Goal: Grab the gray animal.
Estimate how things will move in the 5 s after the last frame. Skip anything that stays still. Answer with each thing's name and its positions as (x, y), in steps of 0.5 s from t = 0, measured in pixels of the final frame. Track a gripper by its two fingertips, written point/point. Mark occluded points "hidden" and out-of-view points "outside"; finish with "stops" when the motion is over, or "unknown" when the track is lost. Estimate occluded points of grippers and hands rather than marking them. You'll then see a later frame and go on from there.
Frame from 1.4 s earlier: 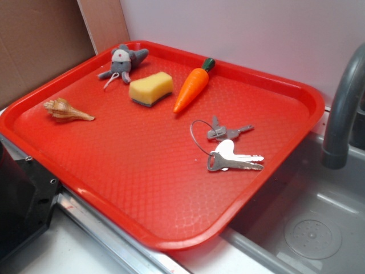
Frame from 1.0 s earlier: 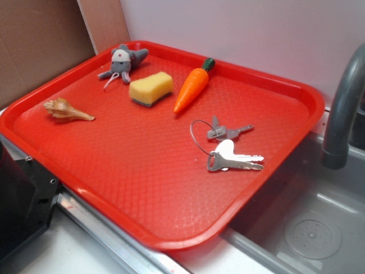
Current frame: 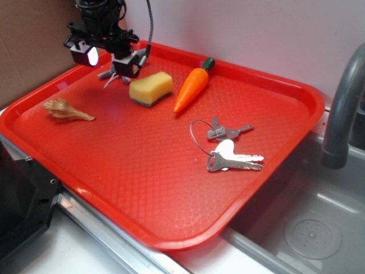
gray plush animal: (123, 63) (123, 63) (123, 63) (122, 62) (129, 61) (131, 63) (120, 71) (72, 17) hidden (22, 2) (31, 1)
robot's right gripper: (90, 67)/(124, 75) (102, 56)/(134, 62) (103, 54)/(133, 58) (106, 59)/(135, 65) (117, 64)/(146, 72) (124, 66)/(144, 73) (113, 69)/(133, 75) (79, 33)/(97, 37) outside outside outside

